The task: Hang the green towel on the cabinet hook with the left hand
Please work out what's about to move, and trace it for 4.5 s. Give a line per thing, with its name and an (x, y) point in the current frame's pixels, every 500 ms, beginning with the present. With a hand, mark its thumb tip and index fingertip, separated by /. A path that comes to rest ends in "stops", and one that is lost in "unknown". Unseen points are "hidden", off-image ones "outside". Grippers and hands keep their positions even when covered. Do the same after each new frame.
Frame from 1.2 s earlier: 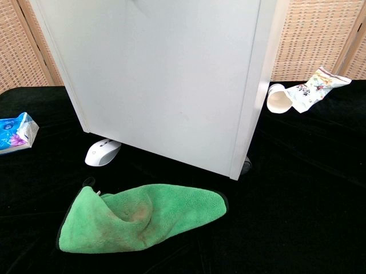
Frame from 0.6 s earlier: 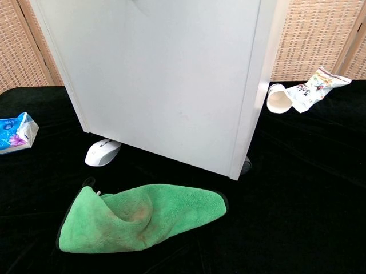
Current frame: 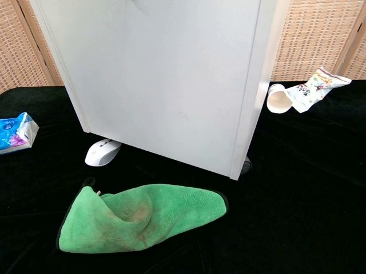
green towel: (137, 219) (138, 219) (141, 218) (141, 204) (119, 158) (130, 125) (148, 116) (145, 123) (130, 134) (138, 137)
left robot hand: outside (44, 208)/(71, 170) (88, 208)/(111, 179) (83, 183)/(100, 165) (70, 113)/(89, 93) (88, 67)/(105, 47) (110, 58)/(124, 39) (109, 70)/(122, 53) (96, 88)/(113, 69) (80, 106)/(111, 34)

